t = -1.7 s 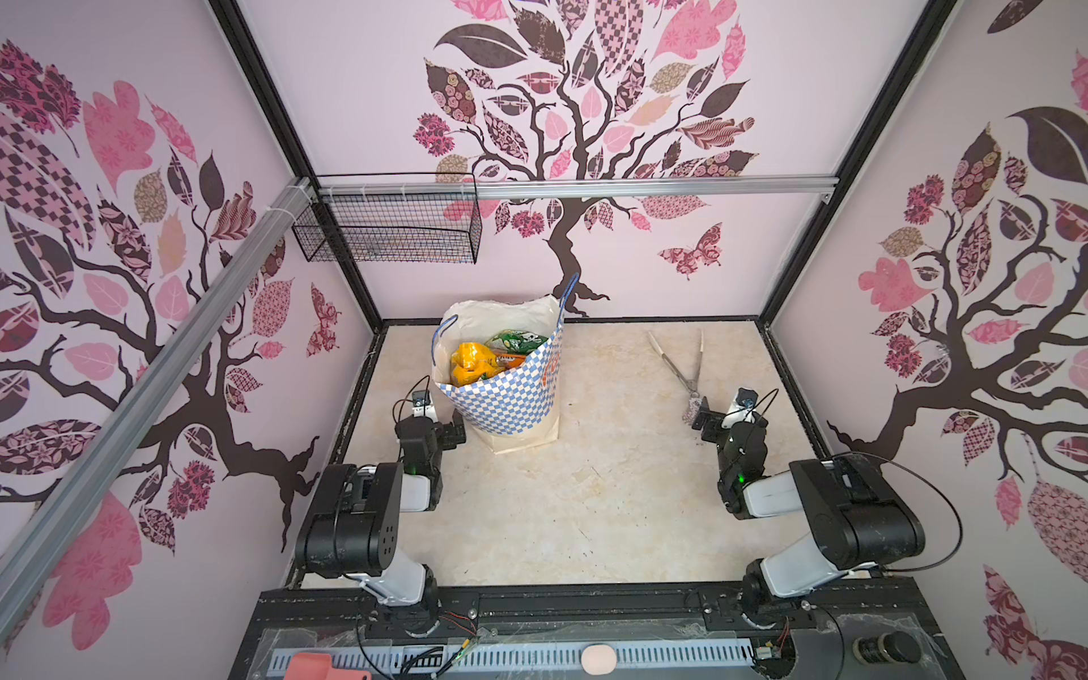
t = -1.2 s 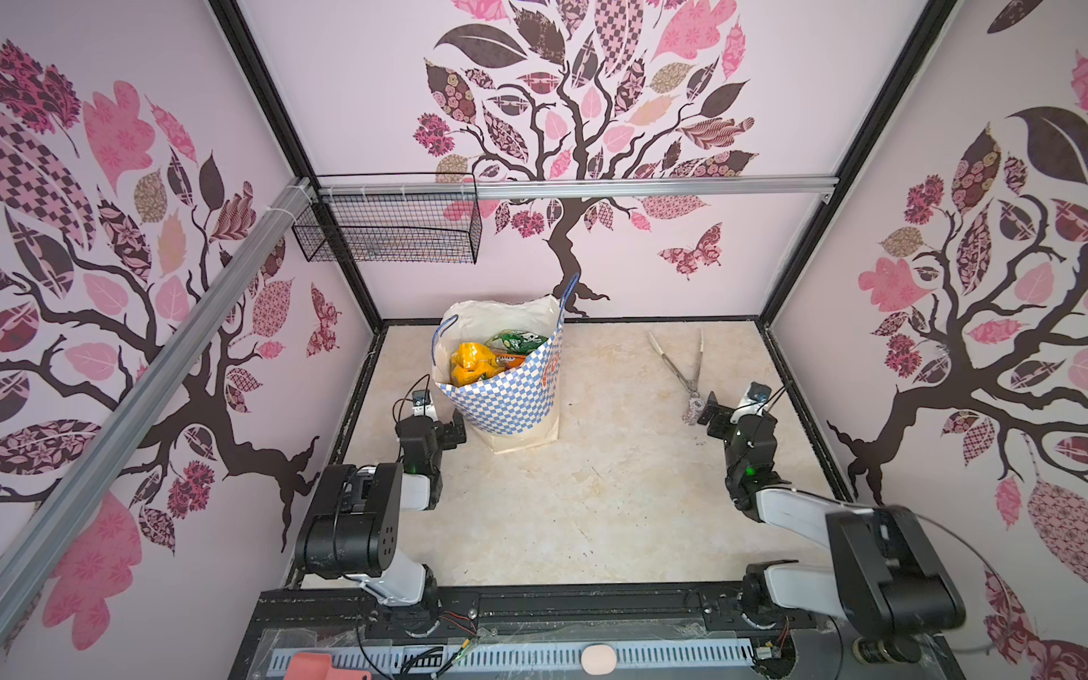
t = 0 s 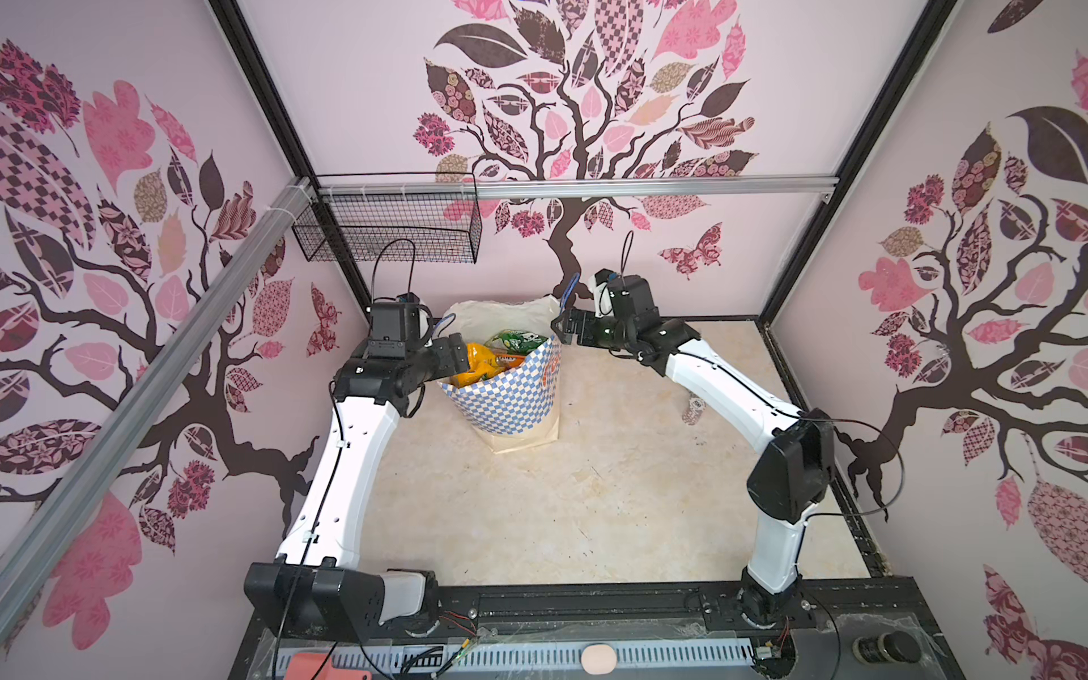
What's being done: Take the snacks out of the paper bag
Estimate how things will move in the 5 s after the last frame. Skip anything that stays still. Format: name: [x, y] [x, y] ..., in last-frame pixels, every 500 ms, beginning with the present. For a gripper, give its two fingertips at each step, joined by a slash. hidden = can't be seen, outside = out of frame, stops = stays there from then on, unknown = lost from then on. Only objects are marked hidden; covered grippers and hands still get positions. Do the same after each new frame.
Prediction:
blue checkered paper bag: [503, 372] [504, 373] [513, 379] [553, 403] [575, 412] stops
yellow snack pouch: [476, 364] [477, 363] [486, 368] [529, 397] [549, 407] [543, 415] stops
orange and white snack packet: [510, 362] [515, 362] [528, 368] [572, 400] [594, 410] [584, 410] stops
robot's left gripper: [422, 358]/[463, 348] [414, 359]/[441, 353] [451, 361]/[451, 361] [501, 386]/[501, 386] [528, 399]/[529, 399] [504, 380]/[526, 373] [469, 372]/[502, 370] [448, 400]/[492, 421] [456, 415]/[500, 443] stops
robot's right gripper: [551, 325]/[585, 329] [543, 325]/[563, 327] [563, 340]/[565, 341] [608, 376]/[609, 376] [635, 380]/[640, 381] [629, 360]/[656, 363] [623, 321]/[654, 322] [547, 374]/[578, 365] [532, 405]/[563, 394] [531, 403]/[545, 399] [538, 397]/[539, 397]

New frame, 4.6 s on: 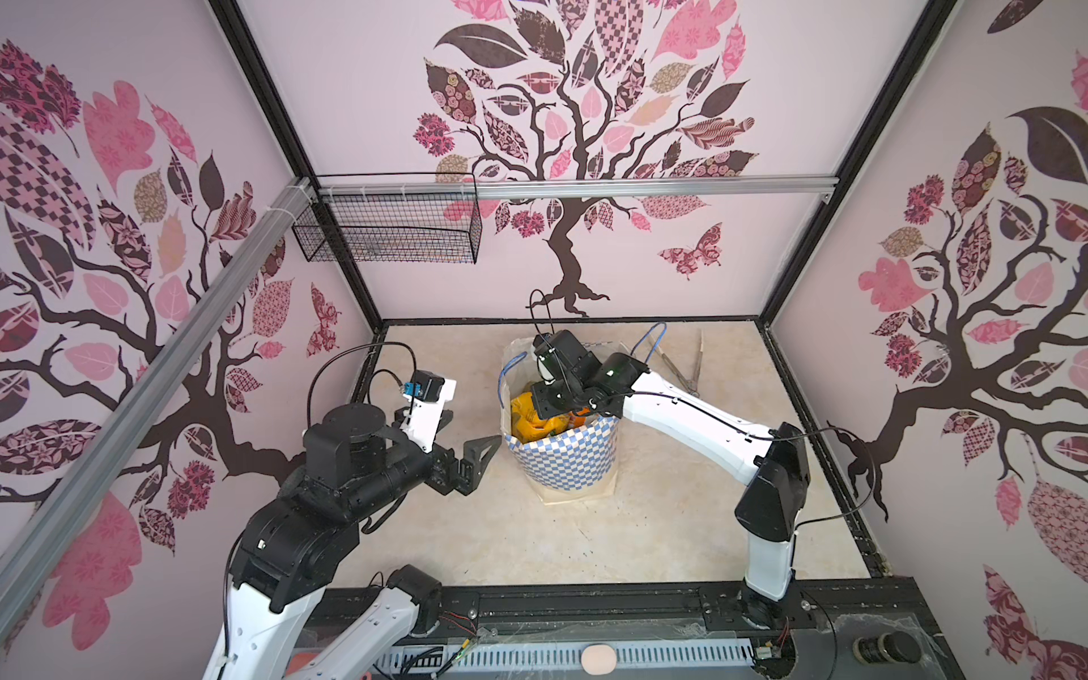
yellow snack pouch: [539, 418] [541, 415] [544, 387] [564, 347] [594, 310] [734, 323] [746, 410] [733, 478] [721, 479] [708, 480] [699, 479]
robot's left gripper: [456, 415]/[500, 440] [463, 416]/[506, 440] [467, 415]/[509, 441] [474, 414]/[514, 443] [500, 420]/[532, 459] [533, 428]/[561, 472] [571, 443]/[599, 495] [563, 437]/[592, 490] [559, 435]/[589, 487] [551, 433]/[582, 485] [544, 429]/[577, 481]
robot's right gripper: [533, 402]/[543, 399] [539, 394]/[541, 394] [544, 358]/[545, 358] [553, 323]/[554, 323] [595, 280]/[597, 280] [755, 295]/[758, 295] [763, 389]/[765, 390] [738, 444]/[741, 444] [685, 443]/[687, 444] [652, 445]/[669, 449] [649, 427]/[687, 433]

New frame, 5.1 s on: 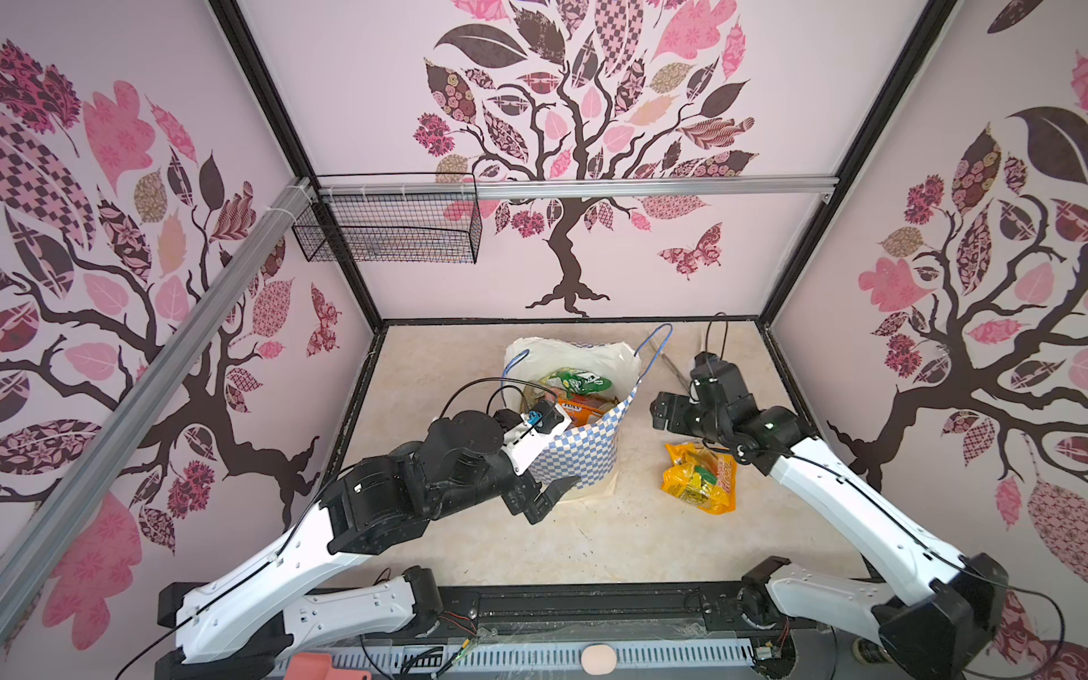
orange and white snack packet: [578, 410] [578, 410] [578, 410] [578, 412] [578, 415] hidden hidden [575, 413] [569, 407] [564, 397] [567, 378]
robot's left gripper: [541, 427]/[576, 478] [504, 415]/[549, 448] [477, 420]/[524, 446] [461, 419]/[511, 447] [470, 416]/[519, 447] [478, 415]/[527, 445] stops
robot's right gripper: [651, 407]/[691, 414] [603, 346]/[641, 346] [553, 384]/[593, 373] [545, 414]/[580, 399] [550, 431]/[584, 415] [555, 430]/[575, 420] [563, 424]/[571, 420] [561, 413]/[570, 409] [558, 388]/[566, 386] [555, 373]/[563, 370] [552, 344]/[561, 342]

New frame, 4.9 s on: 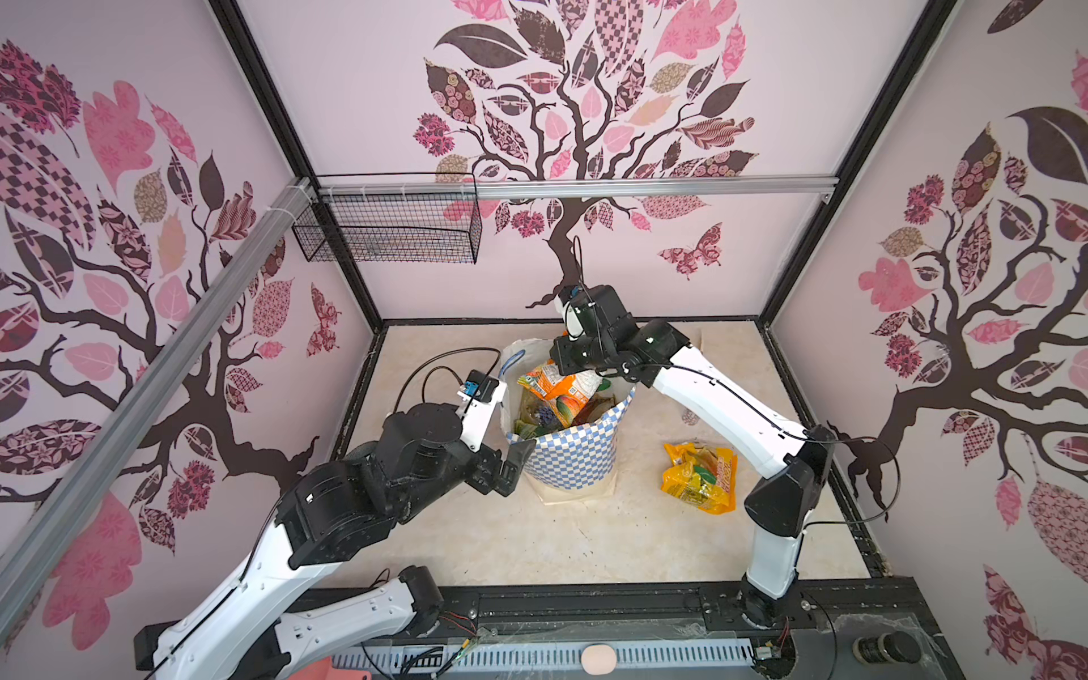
orange and white snack packet: [563, 388] [580, 351] [670, 342] [729, 369] [699, 396] [663, 416] [645, 432] stops
robot's left gripper: [484, 414]/[532, 444] [489, 416]/[535, 447] [538, 425]/[576, 465] [566, 435]/[602, 480] [556, 432]/[593, 477] [543, 427]/[581, 470] [540, 426]/[579, 469] [538, 425]/[578, 467] [527, 403]/[572, 435] [542, 348]/[591, 373] [556, 344]/[598, 360]
robot's right gripper: [551, 354]/[560, 351] [569, 312]/[579, 310] [675, 296]/[686, 294] [746, 336]/[759, 337] [704, 361]/[714, 363] [655, 385]/[664, 387] [639, 406]/[646, 408] [634, 407]/[657, 415] [661, 344]/[700, 354] [655, 317]/[685, 312] [621, 372]/[648, 358]

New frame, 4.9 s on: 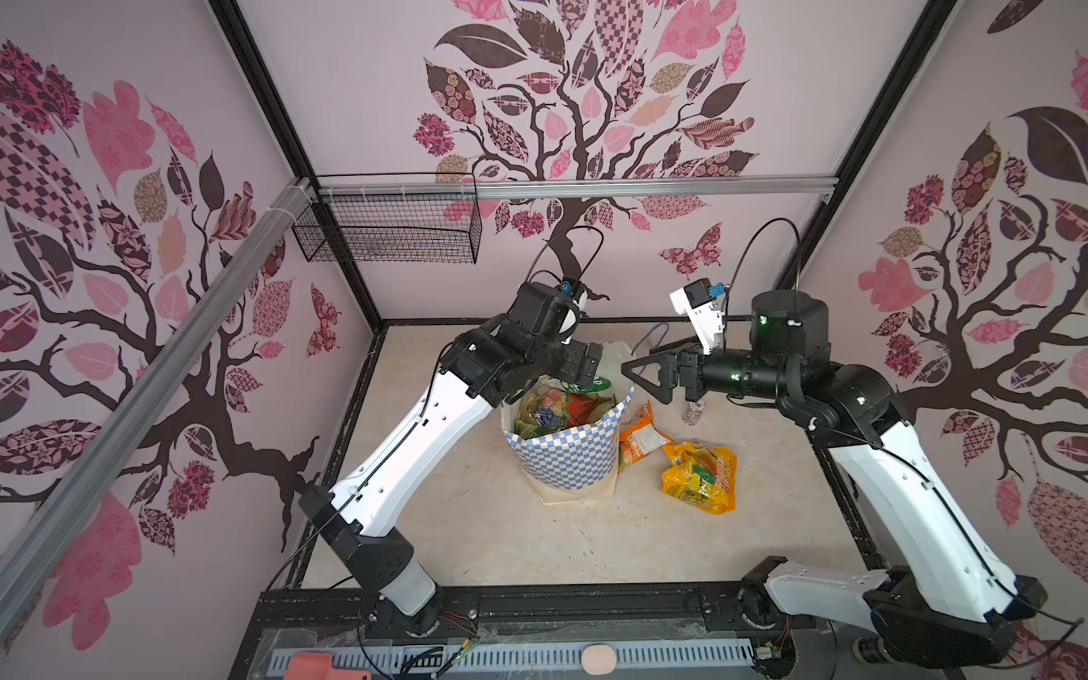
gold and red snack pouch: [566, 406] [566, 406] [566, 409] [566, 412] [566, 413] [566, 411] [566, 407] [568, 402] [569, 394] [573, 373] [570, 341]
robot's left gripper: [552, 339]/[596, 356] [555, 381]/[589, 394] [555, 411]/[588, 423] [561, 421]/[584, 428] [572, 423]/[573, 423] [568, 419]/[568, 419] [566, 404]/[566, 404] [565, 389]/[565, 389] [562, 372]/[562, 372] [562, 339]/[562, 340] [562, 304]/[562, 305]
robot's right gripper: [622, 368]/[649, 354] [619, 385]/[646, 370] [616, 388]/[646, 375] [617, 393]/[648, 380] [619, 391]/[651, 378] [620, 389]/[653, 377] [620, 389]/[653, 377] [621, 389]/[655, 376] [621, 383]/[655, 371] [626, 374]/[663, 362] [637, 366]/[675, 354]

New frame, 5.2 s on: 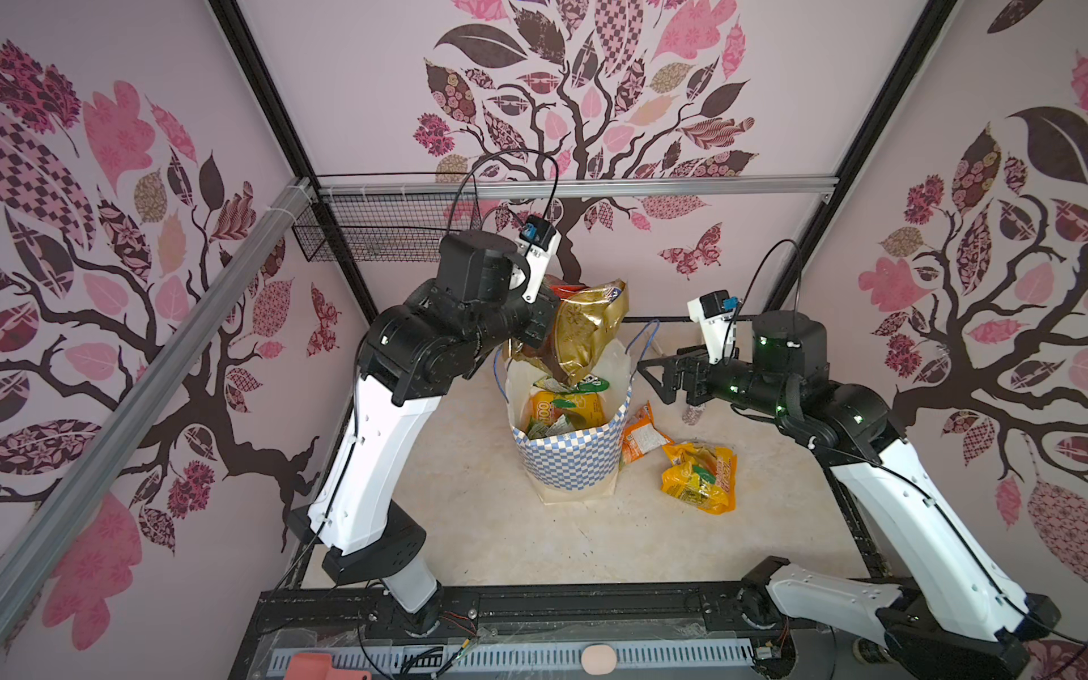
gold and red snack pouch: [568, 328] [482, 328] [421, 351] [424, 386] [445, 413] [459, 429] stops
robot's left gripper: [544, 291]/[544, 291] [444, 276]/[444, 277] [389, 310]/[389, 311] [419, 365]/[419, 365] [442, 391]/[443, 391] [448, 399]/[459, 397] [446, 372]/[467, 368] [438, 380]/[483, 382] [461, 395]/[502, 415] stops
robot's right gripper: [638, 366]/[676, 354] [636, 363]/[674, 351] [635, 364]/[672, 352] [634, 366]/[672, 355] [633, 371]/[670, 360] [634, 371]/[671, 360] [627, 366]/[663, 356] [584, 371]/[614, 358] [552, 388]/[583, 374] [546, 412]/[577, 399] [548, 441]/[580, 427]

